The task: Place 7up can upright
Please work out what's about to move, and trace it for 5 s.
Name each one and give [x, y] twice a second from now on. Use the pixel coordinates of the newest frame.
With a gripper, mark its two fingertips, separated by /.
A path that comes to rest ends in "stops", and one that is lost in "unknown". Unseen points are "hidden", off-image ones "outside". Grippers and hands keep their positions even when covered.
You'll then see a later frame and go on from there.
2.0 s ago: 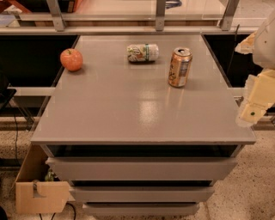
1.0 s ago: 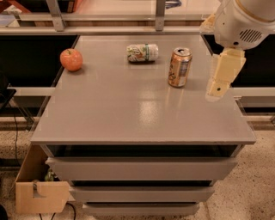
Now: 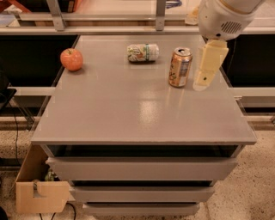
white and green 7up can: [143, 53] [143, 53] [143, 53] [143, 53] [143, 53] [143, 53] [143, 53] [144, 56] [146, 58] [144, 53] [138, 43]
robot gripper with yellow fingers: [199, 89]/[186, 21] [179, 75]/[166, 13] [158, 62]/[146, 5] [140, 65]/[135, 16] [139, 68]/[135, 24] [138, 71]/[136, 29] [139, 74]/[137, 34] [140, 74]/[138, 43] [140, 68]/[139, 52] [137, 63]/[137, 47] [132, 54]/[131, 37]

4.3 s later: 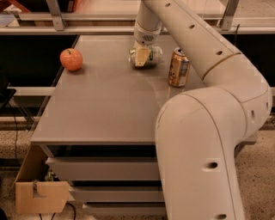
white and green 7up can: [146, 56] [140, 46] [131, 42] [119, 39] [116, 39] [115, 40] [113, 40] [112, 40] [113, 41] stops
robot gripper with yellow fingers: [139, 67]/[139, 51] [134, 57]/[133, 41] [123, 51]/[123, 35] [111, 47]/[113, 31] [107, 46]/[110, 30] [106, 46]/[109, 30] [102, 45]/[106, 29] [100, 44]/[105, 29] [102, 44]/[107, 30] [102, 44]/[108, 30] [100, 43]/[106, 30]

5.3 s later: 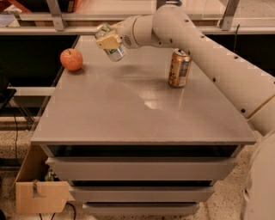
white and green 7up can: [110, 42] [108, 44] [108, 47] [109, 51] [112, 55] [114, 60] [115, 64] [115, 64] [116, 64] stops
robot gripper with yellow fingers: [98, 44]/[104, 31] [95, 45]/[102, 31] [95, 47]/[102, 34] [96, 51]/[104, 38] [99, 55]/[107, 42] [102, 59]/[111, 47] [104, 63]/[113, 51] [104, 63]/[113, 51] [103, 64]/[118, 50] [100, 66]/[124, 48] [99, 69]/[129, 46]

